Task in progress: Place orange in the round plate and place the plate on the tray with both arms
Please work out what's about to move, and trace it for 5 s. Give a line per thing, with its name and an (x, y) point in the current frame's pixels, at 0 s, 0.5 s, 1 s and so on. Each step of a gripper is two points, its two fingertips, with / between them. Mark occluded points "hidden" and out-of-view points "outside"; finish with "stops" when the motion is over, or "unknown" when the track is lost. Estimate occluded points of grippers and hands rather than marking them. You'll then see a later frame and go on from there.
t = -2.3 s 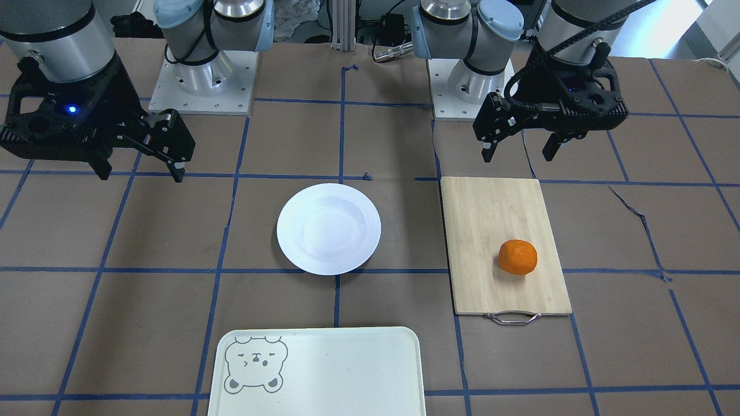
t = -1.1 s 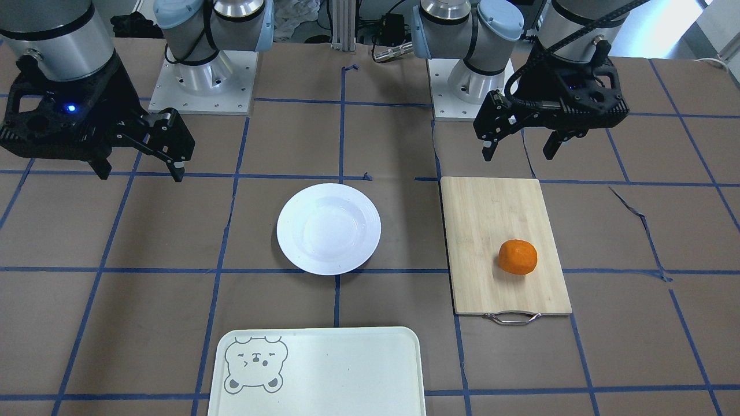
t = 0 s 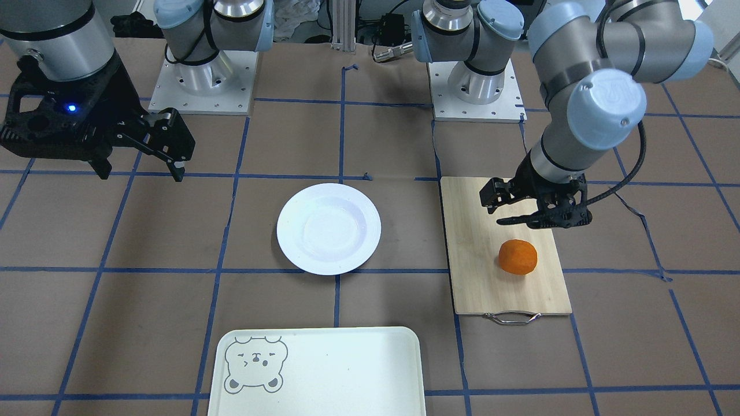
orange: (518, 257) (517, 258) (514, 258) (474, 253) (435, 248) (398, 242) (362, 234) (330, 227) stops
robot's left gripper: (537, 202)/(491, 206) (542, 237)/(498, 234) (543, 254)/(500, 251) (528, 258)/(496, 256) (465, 245)/(433, 243) (378, 228)/(347, 227) (348, 219)/(317, 218) (366, 226)/(324, 227) (423, 218)/(375, 220) (463, 172)/(407, 174) (472, 162)/(416, 163)
robot's right gripper: (180, 179)/(112, 178) (180, 179)/(112, 178) (180, 179)/(112, 178) (180, 179)/(112, 178) (180, 179)/(112, 178) (179, 179)/(111, 177) (179, 178)/(112, 176) (207, 199)/(148, 200) (250, 220)/(206, 223) (293, 226)/(260, 229) (309, 221)/(280, 226)

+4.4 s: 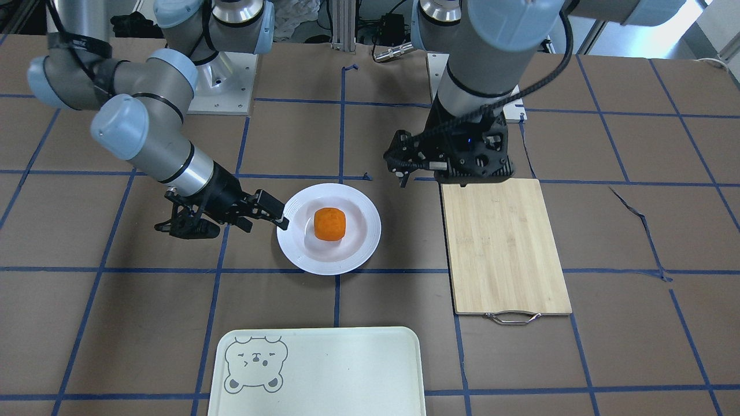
orange: (330, 224) (330, 224) (330, 227) (331, 235) (333, 244) (323, 311) (312, 375) (308, 391) (304, 406) (302, 415) (302, 415)
round white plate: (328, 229) (328, 229) (329, 231) (330, 239) (332, 246) (320, 309) (309, 368) (306, 377) (303, 387) stops
robot's left gripper: (458, 181)/(404, 182) (471, 161)/(415, 162) (509, 162)/(450, 162) (520, 156)/(462, 156) stops
robot's right gripper: (287, 228)/(253, 230) (307, 222)/(278, 226) (311, 224)/(287, 227) (313, 227)/(298, 229) (306, 239)/(303, 239) (293, 285)/(291, 285) (278, 371)/(275, 370) (277, 388)/(275, 387) (260, 391)/(240, 379) (212, 361)/(164, 347) (190, 213)/(126, 209)

